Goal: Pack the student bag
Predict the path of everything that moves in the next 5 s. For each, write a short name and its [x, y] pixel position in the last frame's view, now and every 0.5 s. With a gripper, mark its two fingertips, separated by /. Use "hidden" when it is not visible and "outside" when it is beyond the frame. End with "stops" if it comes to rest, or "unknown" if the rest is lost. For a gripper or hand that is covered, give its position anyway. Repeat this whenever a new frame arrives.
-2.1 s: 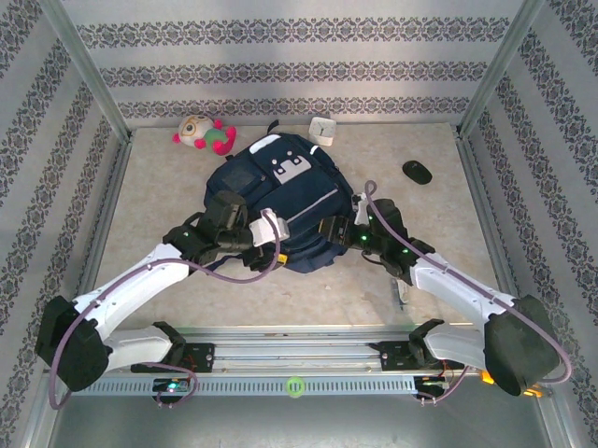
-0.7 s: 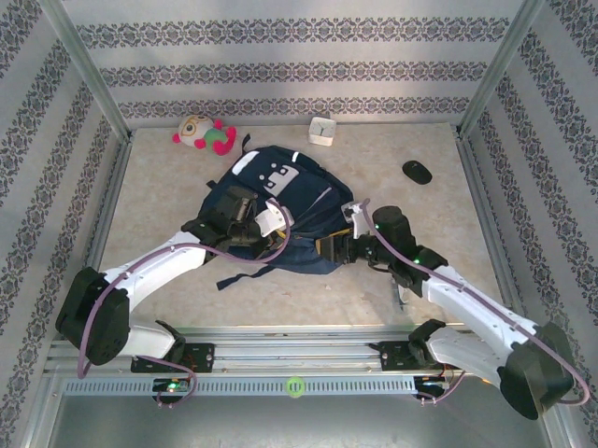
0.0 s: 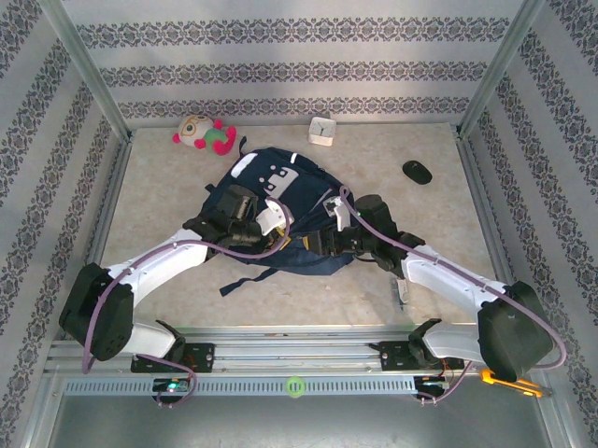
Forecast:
robot's right gripper: [303, 241]/[311, 238] [303, 242]/[307, 240] [302, 242]/[306, 240] [305, 243]/[317, 240] [300, 244]/[313, 241] [307, 233]/[315, 232] [312, 234]/[312, 234] [342, 228]/[342, 228] [302, 243]/[316, 241] [298, 234]/[312, 233] [303, 231]/[311, 231]

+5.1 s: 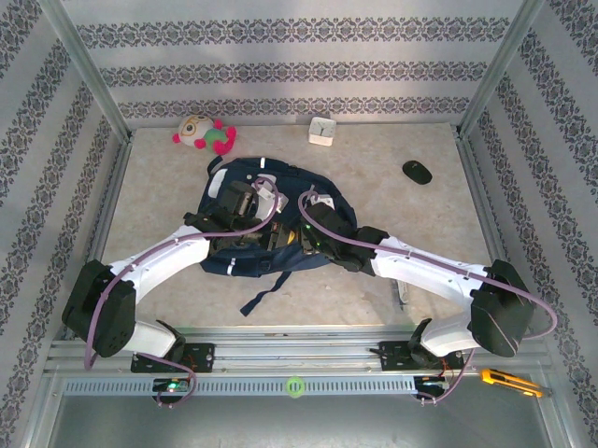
navy blue backpack: [275, 217] [275, 217] [275, 217] [275, 217] [275, 217] [266, 219] [254, 225] [252, 226] [252, 226] [252, 232] [248, 239]
robot's left gripper: [291, 235]/[292, 236] [291, 235]/[292, 236] [291, 236]/[292, 236] [290, 237]/[291, 237] [289, 237]/[290, 237] [281, 241]/[282, 242] [253, 252]/[257, 263] [269, 234]/[284, 253] [287, 237]/[292, 242] [279, 254]/[279, 254] [258, 262]/[258, 264]
robot's right gripper: [304, 231]/[310, 231] [305, 232]/[312, 231] [309, 233]/[319, 233] [305, 234]/[315, 233] [307, 236]/[308, 236] [317, 243]/[317, 243] [307, 263]/[307, 263] [307, 264]/[307, 264] [308, 263]/[308, 263] [315, 255]/[315, 255] [314, 257]/[314, 257]

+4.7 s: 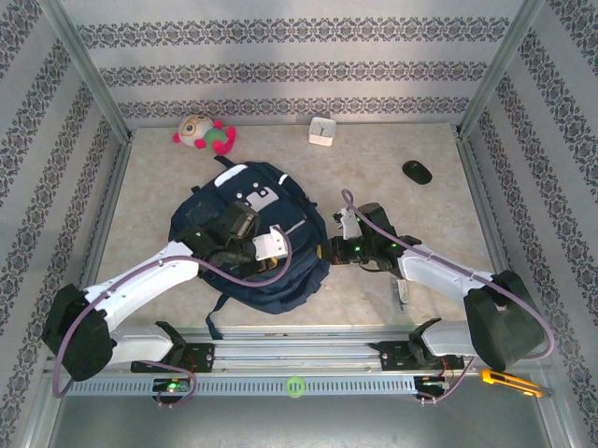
navy blue backpack: [252, 235] [244, 242] [243, 242] [244, 245] [246, 248] [245, 247] [244, 246] [260, 240] [269, 235] [272, 235] [274, 234]
robot's left gripper: [274, 261]/[274, 261] [244, 262]/[245, 268] [257, 251]/[268, 276] [279, 256]/[280, 257] [278, 269]/[278, 270] [278, 270]/[278, 271] [279, 263]/[279, 264] [270, 255]/[271, 259] [283, 243]/[289, 273] [286, 255]/[286, 256] [282, 259]/[283, 260]
robot's right gripper: [320, 252]/[320, 252] [305, 268]/[305, 268] [299, 272]/[299, 272] [302, 268]/[302, 268] [308, 257]/[309, 257] [302, 236]/[302, 236] [296, 219]/[296, 219] [318, 237]/[318, 237] [316, 239]/[317, 239] [324, 234]/[324, 234] [333, 222]/[338, 223]

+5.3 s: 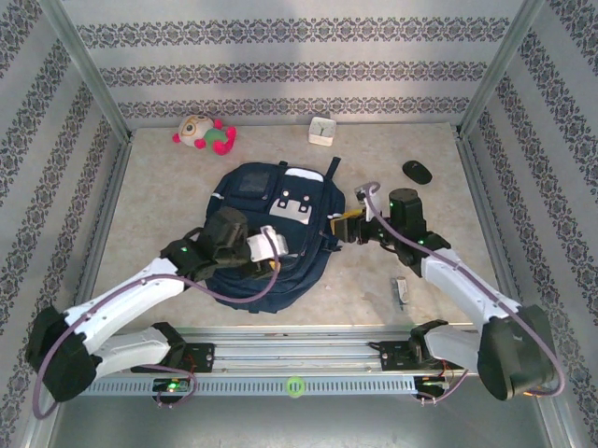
robot's left gripper: [273, 244]/[278, 264] [255, 242]/[259, 270] [262, 251]/[262, 255] [259, 248]/[259, 248] [263, 240]/[266, 261] [272, 249]/[272, 273] [270, 258]/[270, 258] [270, 254]/[270, 254] stops
robot's right gripper: [331, 223]/[342, 217] [321, 250]/[325, 235] [318, 256]/[320, 242] [310, 252]/[311, 237] [309, 253]/[310, 238] [309, 252]/[310, 238] [317, 249]/[319, 234] [307, 251]/[308, 236] [306, 256]/[306, 246] [302, 256]/[303, 249] [302, 264]/[303, 255]

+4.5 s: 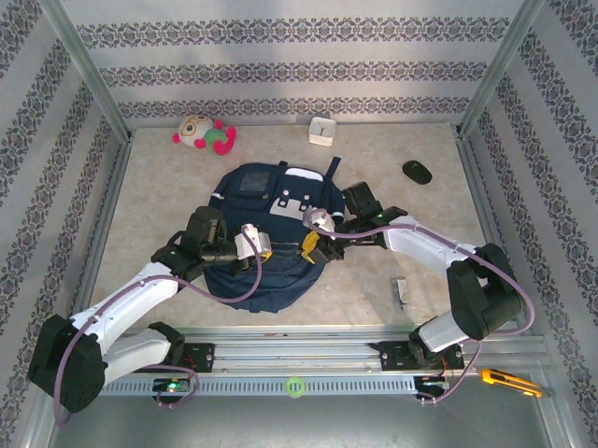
navy blue backpack: [274, 234] [274, 234] [274, 234] [274, 233] [277, 232] [283, 232] [285, 231] [291, 229] [302, 228] stops
robot's left gripper: [270, 251]/[270, 251] [270, 251]/[270, 251] [272, 250]/[272, 250] [272, 249]/[272, 249] [281, 240]/[281, 240] [290, 225]/[303, 243] [233, 235]/[251, 234] [257, 247]/[258, 246] [273, 245]/[273, 245] [266, 236]/[267, 236] [257, 227]/[257, 227]
robot's right gripper: [302, 257]/[303, 249] [303, 265]/[303, 255] [303, 258]/[305, 246] [301, 252]/[301, 252] [304, 248]/[305, 248] [319, 252]/[319, 252] [322, 254]/[323, 254] [325, 254]/[326, 255] [310, 261]/[311, 261] [302, 264]/[311, 264] [320, 253]/[327, 240]

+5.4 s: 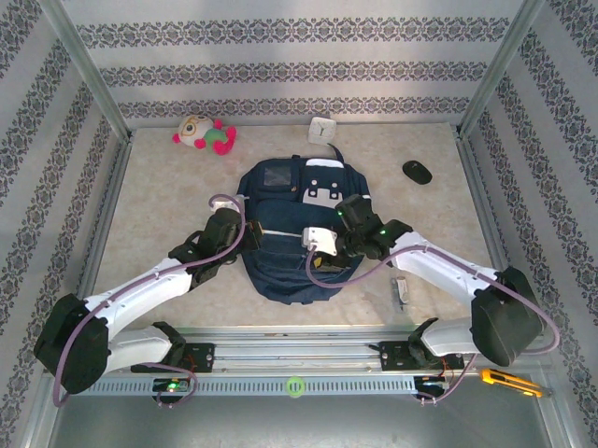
robot's left gripper: [257, 227]/[257, 227] [254, 221]/[254, 221] [243, 197]/[259, 198] [271, 239]/[281, 250] [274, 240]/[274, 240] [246, 229]/[246, 229] [233, 228]/[233, 228] [234, 216]/[249, 221] [248, 235]/[257, 252] [259, 236]/[264, 247] [257, 231]/[266, 250]
robot's right gripper: [316, 261]/[317, 246] [313, 243]/[313, 243] [297, 240]/[298, 240] [291, 240]/[292, 240] [291, 237]/[291, 237] [305, 227]/[305, 227] [312, 228]/[312, 227] [315, 230]/[315, 230] [326, 233]/[326, 233] stops

